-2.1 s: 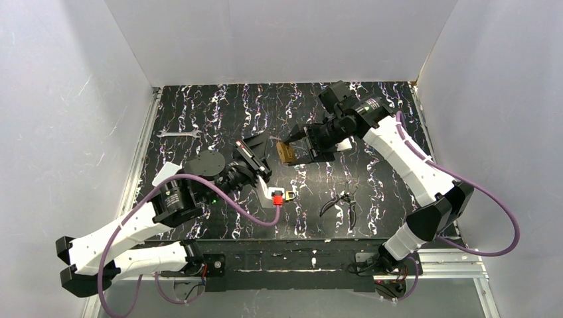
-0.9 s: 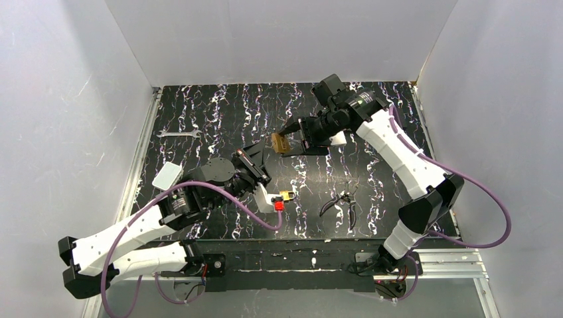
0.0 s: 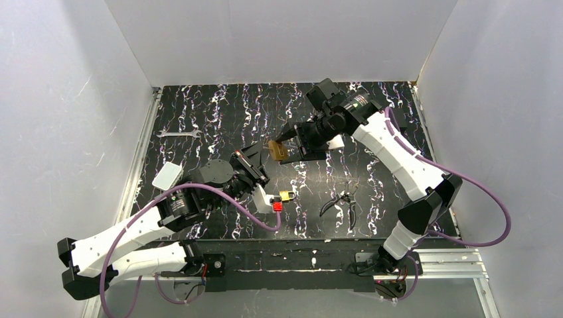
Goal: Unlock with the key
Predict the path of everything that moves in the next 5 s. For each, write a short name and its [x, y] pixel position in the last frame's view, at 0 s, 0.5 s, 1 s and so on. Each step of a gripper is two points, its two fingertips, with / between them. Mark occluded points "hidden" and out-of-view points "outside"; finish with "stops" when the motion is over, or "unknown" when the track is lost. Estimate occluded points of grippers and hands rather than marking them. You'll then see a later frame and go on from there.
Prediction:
large brass padlock: [283, 149] [283, 149] [282, 149] [280, 151] [279, 152] [278, 152] [276, 148] [274, 145] [274, 141] [287, 146] [306, 159]
small silver key: [264, 147] [264, 147] [264, 147] [264, 149] [263, 150] [263, 152] [262, 150] [262, 149] [264, 154] [263, 160] hidden
robot's left gripper: [260, 144]/[260, 144] [260, 144]/[260, 144] [259, 145]/[259, 146] [261, 147]/[261, 147] [259, 149]/[259, 149] [260, 150]/[260, 150] [259, 147]/[259, 147] [259, 148]/[259, 148] [263, 152]/[263, 152] [261, 162]/[261, 163] [266, 162]/[266, 162]
robot's right gripper: [276, 144]/[281, 164] [275, 143]/[280, 162] [274, 143]/[280, 163] [274, 146]/[280, 165] [272, 148]/[278, 166] [271, 149]/[278, 166] [266, 144]/[272, 161] [265, 137]/[269, 155] [262, 134]/[266, 153] [289, 142]/[298, 159] [301, 168]/[317, 173]

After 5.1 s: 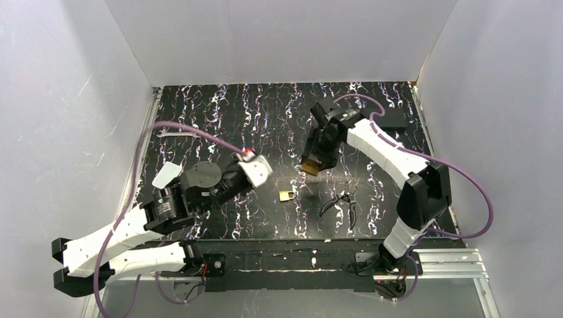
large brass padlock: [311, 163] [312, 188] stops
small silver key: hidden [270, 168] [274, 165] [274, 159] [274, 158] [275, 158] [273, 157] [270, 156] hidden hidden hidden
robot's left gripper: [265, 162]/[265, 162] [266, 167]/[267, 167] [269, 162]/[269, 162] [271, 157]/[271, 157] [267, 149]/[267, 149] [269, 153]/[270, 153] [272, 154]/[272, 153] [270, 151]/[271, 151] [262, 158]/[272, 145] [237, 165]/[250, 167] [252, 186]/[260, 199]
robot's right gripper: [302, 163]/[318, 169] [300, 191]/[316, 191] [302, 193]/[318, 192] [297, 163]/[321, 158] [290, 153]/[304, 129] [283, 171]/[288, 149] [278, 166]/[281, 153] [279, 155]/[279, 155] [282, 158]/[282, 158] [277, 190]/[277, 190] [270, 208]/[270, 208]

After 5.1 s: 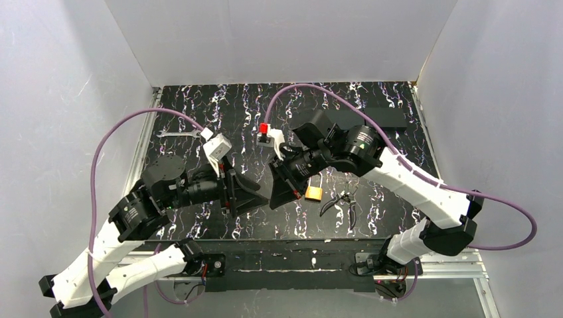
robot's left gripper: [261, 188]/[268, 199] [268, 191]/[271, 197] [271, 194]/[273, 197] [270, 194]/[272, 198] [272, 194]/[274, 197] [272, 195]/[273, 197] [272, 192]/[276, 200] [274, 195]/[275, 198] [272, 196]/[273, 197] [271, 195]/[271, 196] [260, 190]/[260, 191]
robot's right gripper: [270, 207]/[270, 207] [273, 205]/[273, 205] [273, 205]/[273, 205] [277, 203]/[277, 203] [278, 204]/[278, 204] [278, 203]/[278, 203] [276, 203]/[276, 203] [277, 203]/[277, 203] [278, 201]/[278, 201] [276, 201]/[282, 192] [293, 159]/[317, 157]

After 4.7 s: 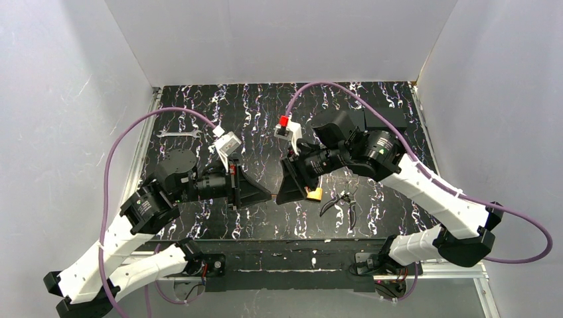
large brass padlock: [314, 187] [314, 187] [314, 187] [314, 187] [314, 187] [314, 187] [308, 176] [306, 144] [303, 139] stops
small silver key: [274, 195] [260, 190] [250, 188] [246, 190] [243, 192] [242, 192] [243, 188] [250, 174] [262, 160] [274, 157] [282, 159]
robot's left gripper: [271, 195]/[271, 196] [260, 190]/[261, 191] [246, 190]/[246, 191] [242, 192]/[243, 192] [242, 193]/[242, 193] [238, 194]/[238, 194] [239, 194]/[239, 194] [240, 186]/[240, 186] [250, 168]/[250, 169] [268, 155]/[269, 155] [278, 154]/[279, 154]
robot's right gripper: [276, 201]/[282, 192] [292, 160]/[316, 158] [313, 165]/[338, 174] [303, 181]/[328, 186] [303, 192]/[326, 196] [304, 192]/[325, 196] [306, 192]/[322, 195] [294, 167]/[310, 172] [300, 133]/[313, 146] [290, 138]/[301, 154] [291, 134]/[300, 151]

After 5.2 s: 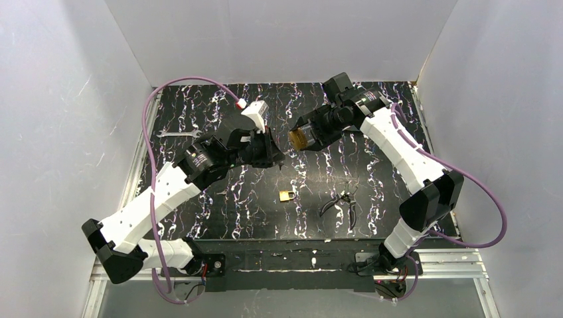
small silver key: [283, 160] [285, 153] [286, 150] [287, 148] [288, 146] [285, 145] [287, 146] [287, 145] [287, 143] stops
robot's left gripper: [283, 156]/[283, 156] [284, 151]/[285, 151] [285, 147]/[286, 147] [286, 144]/[287, 144] [286, 143]/[287, 142] [283, 143]/[283, 143] [285, 143]/[286, 143] [286, 142]/[287, 142] stops

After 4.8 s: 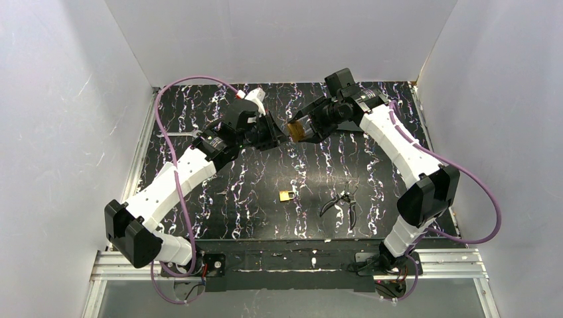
large brass padlock: [301, 130] [302, 129] [303, 129] [304, 128] [308, 126] [309, 128] [309, 132] stops
small silver key: [288, 140] [290, 139] [292, 138] [294, 137] [297, 134] [299, 134] [297, 138] stops
robot's left gripper: [287, 139]/[288, 139] [288, 139]/[289, 138] [290, 138]/[290, 137] [291, 137]/[291, 137] [295, 135]/[295, 135] [301, 130]/[301, 130] [298, 134]/[307, 132] [293, 139]/[298, 138] [299, 140]/[299, 140] [304, 137]/[305, 137] [297, 140]/[302, 139]
robot's right gripper: [290, 123]/[299, 140] [290, 123]/[299, 140] [291, 123]/[300, 139] [292, 123]/[301, 139] [294, 122]/[303, 138] [298, 117]/[307, 134] [300, 122]/[308, 139] [299, 125]/[308, 142] [300, 125]/[309, 142] [304, 122]/[313, 139] [301, 125]/[310, 142]

